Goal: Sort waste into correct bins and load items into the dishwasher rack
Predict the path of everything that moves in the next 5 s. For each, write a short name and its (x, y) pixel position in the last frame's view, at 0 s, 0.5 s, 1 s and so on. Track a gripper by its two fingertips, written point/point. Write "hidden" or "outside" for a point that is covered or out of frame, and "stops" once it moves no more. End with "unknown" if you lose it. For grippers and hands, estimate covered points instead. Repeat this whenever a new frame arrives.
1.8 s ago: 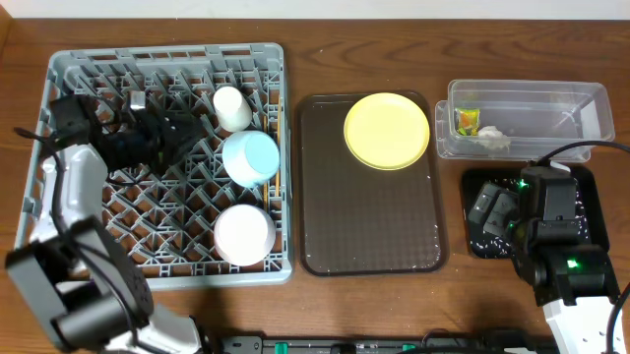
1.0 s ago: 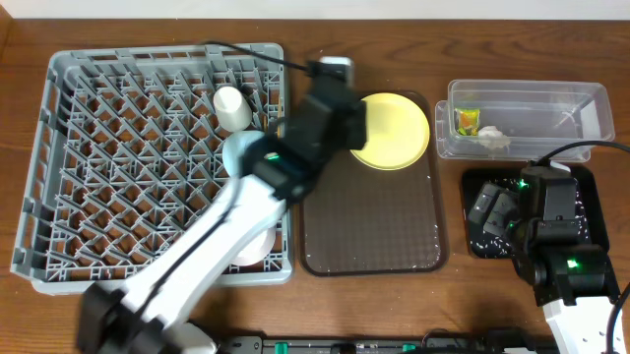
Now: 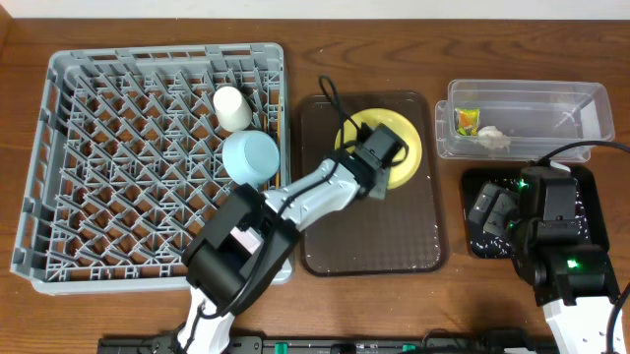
yellow plate: (379, 148) (388, 185) (388, 185) (390, 189) (340, 144) (199, 65) (178, 80) (175, 87) (193, 97) (206, 109) (207, 110)
left gripper: (372, 171)/(378, 191) (372, 202)/(379, 220) (350, 181)/(354, 198) (352, 182)/(356, 197) (323, 144)/(333, 151) (183, 92)/(195, 96) (160, 88)/(170, 96) (156, 85)/(165, 95) (176, 94)/(185, 104) (192, 115)/(201, 125) (182, 112)/(199, 132)

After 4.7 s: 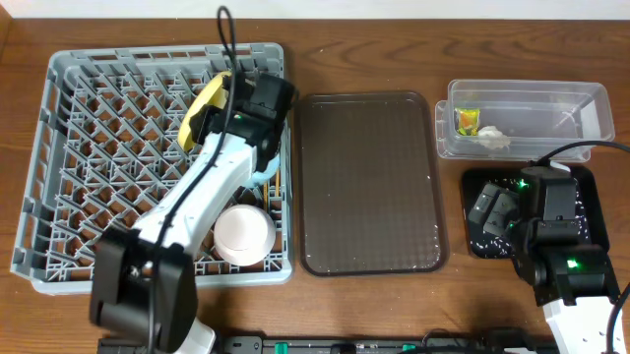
left gripper: (193, 122)/(202, 132) (175, 106)/(197, 133) (179, 108)/(203, 140) (183, 109)/(208, 147) stops
right gripper: (471, 218)/(488, 185) (471, 218)/(488, 185) (471, 218)/(488, 185) (471, 218)/(488, 185) (471, 218)/(488, 185) (471, 218)/(488, 185) (471, 218)/(488, 185) (471, 218)/(488, 185) (472, 219)/(489, 185) (482, 225)/(499, 190) (511, 232)/(534, 203)

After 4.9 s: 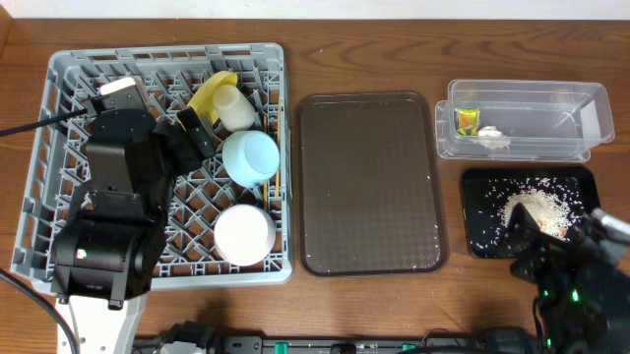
left gripper: (185, 110)/(211, 149) (185, 110)/(211, 149) (185, 110)/(211, 149) (185, 110)/(211, 149) (185, 111)/(211, 150) (185, 112)/(211, 152) (185, 114)/(211, 153) (171, 140)/(205, 163) (153, 173)/(197, 176) (148, 196)/(201, 188) (165, 204)/(222, 201)
right gripper: (506, 239)/(521, 205) (530, 202)/(588, 197) (519, 189)/(589, 193) (484, 192)/(546, 193) (469, 195)/(527, 194) (466, 198)/(524, 196) stops

